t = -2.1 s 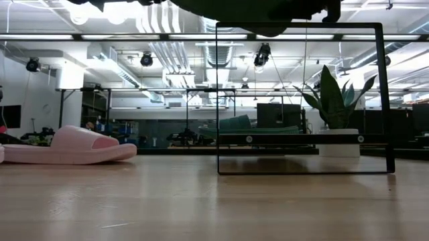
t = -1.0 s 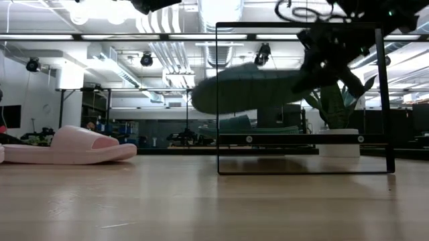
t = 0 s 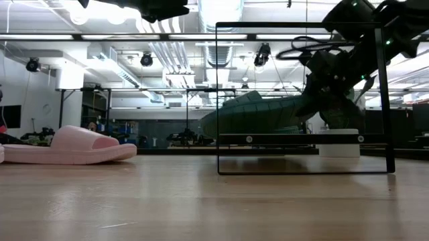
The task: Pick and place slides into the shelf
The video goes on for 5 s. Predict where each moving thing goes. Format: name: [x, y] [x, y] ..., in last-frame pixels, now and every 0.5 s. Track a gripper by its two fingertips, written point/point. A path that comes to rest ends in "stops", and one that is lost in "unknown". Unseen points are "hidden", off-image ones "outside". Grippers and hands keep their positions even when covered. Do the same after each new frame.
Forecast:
green slide sandal: [258, 115] [260, 119] [263, 122] [265, 123] [265, 123] [265, 123] [264, 122] [260, 119] [257, 118] [257, 120] [255, 123]
robot's right gripper: [295, 114]/[293, 111] [297, 119]/[289, 105] [313, 117]/[301, 108] [281, 85]/[270, 75] [272, 104]/[262, 96] [259, 114]/[251, 106] [254, 109]/[253, 108] [246, 99]/[246, 99] [248, 101]/[248, 101] [248, 106]/[248, 106] [247, 108]/[247, 108]

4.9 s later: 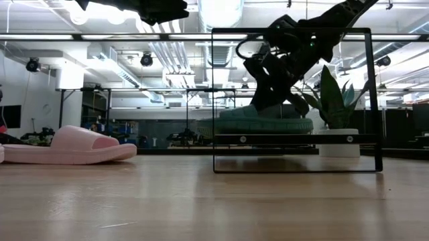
robot's left gripper: [185, 15]/[184, 8] [185, 15]/[183, 8] [185, 15]/[183, 8] [185, 16]/[183, 8] [187, 21]/[186, 14] [188, 22]/[187, 16] [189, 24]/[187, 17] [189, 25]/[188, 18] [184, 83]/[179, 75] [193, 118]/[189, 114] [197, 117]/[193, 115]
robot's right gripper: [248, 112]/[248, 112] [250, 104]/[248, 102] [253, 92]/[249, 90] [279, 94]/[276, 95] [298, 109]/[296, 110] [307, 123]/[307, 123] [303, 127]/[303, 127] [299, 128]/[299, 128] [279, 110]/[279, 110] [270, 98]/[270, 98] [271, 90]/[271, 90]

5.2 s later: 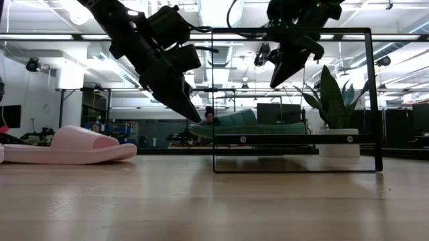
pink slide sandal: [70, 148] [70, 148] [70, 148] [70, 148] [70, 148] [70, 148] [70, 148] [70, 148] [70, 148] [79, 143] [93, 134]
robot's left gripper: [196, 117]/[194, 116] [201, 117]/[201, 117] [201, 120]/[201, 120] [198, 127]/[198, 127] [199, 133]/[199, 133] [195, 132]/[195, 132] [167, 95]/[166, 93] [99, 102]/[107, 93] [60, 113]/[76, 107] [60, 131]/[75, 126] [74, 139]/[83, 133]

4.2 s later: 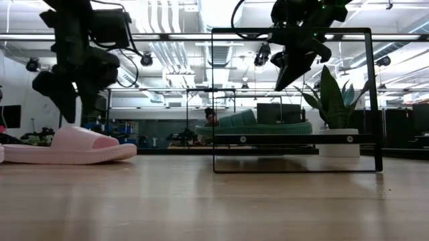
pink slide sandal: [70, 148] [85, 139] [99, 130] [116, 113] [139, 83] [162, 53] [176, 38] [185, 38] [188, 37] [197, 34] [225, 49]
robot's left gripper: [70, 119]/[86, 111] [68, 137]/[83, 131] [84, 129]/[86, 126] [124, 90]/[124, 89] [168, 36]/[168, 36] [168, 36]/[168, 36] [179, 17]/[179, 17] [189, 18]/[189, 18] [190, 17]/[189, 15] [190, 18]/outside outside
robot's right gripper: [277, 90]/[277, 90] [276, 88]/[276, 88] [276, 88]/[276, 88] [260, 78]/[260, 78] [228, 29]/[228, 29] [229, 21]/[225, 12] [228, 23]/[222, 6] [228, 21]/[224, 13] [228, 22]/[227, 21] [235, 21]/[234, 20] [265, 22]/[265, 21]

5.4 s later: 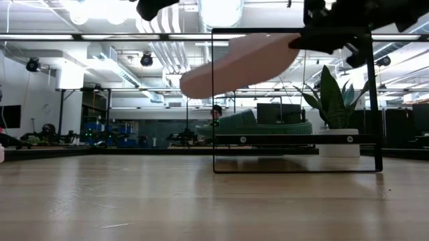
pink slide sandal: [241, 65] [253, 85] [264, 105] [264, 106] [264, 108] [266, 110] [273, 116] [277, 120] [275, 120] [270, 120] [265, 120]
robot's left gripper: [176, 1]/outside [184, 15]/outside [185, 15]/[180, 1] [186, 16]/[180, 1] [185, 19]/[179, 5] [185, 20]/[179, 5] stops
robot's right gripper: [288, 43]/[287, 43] [303, 62]/[302, 62] [315, 86]/[314, 86] [328, 102]/[323, 101] [323, 100]/[312, 98] [328, 87]/[317, 90] [324, 69]/[316, 73] [324, 100]/[312, 99] [315, 115]/[302, 113] [305, 110]/[296, 108] [299, 109]/[293, 107]

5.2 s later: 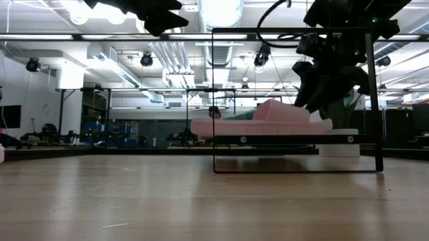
pink slide sandal: [1, 153] [1, 153] [1, 153] [1, 153] [2, 149] [10, 127] [17, 104] [47, 69] [126, 7] [135, 2] [141, 3]
robot's left gripper: [184, 23]/[178, 9] [175, 37]/[171, 17] [71, 71]/[71, 44] outside outside outside outside [73, 37]/[73, 37] outside outside outside
robot's right gripper: [302, 113]/[294, 109] [300, 89]/[295, 85] [301, 81]/[297, 77] [302, 83]/[298, 79] [302, 83]/[298, 79] [302, 83]/[298, 80] [302, 83]/[298, 79] [286, 49]/[284, 47] outside outside outside

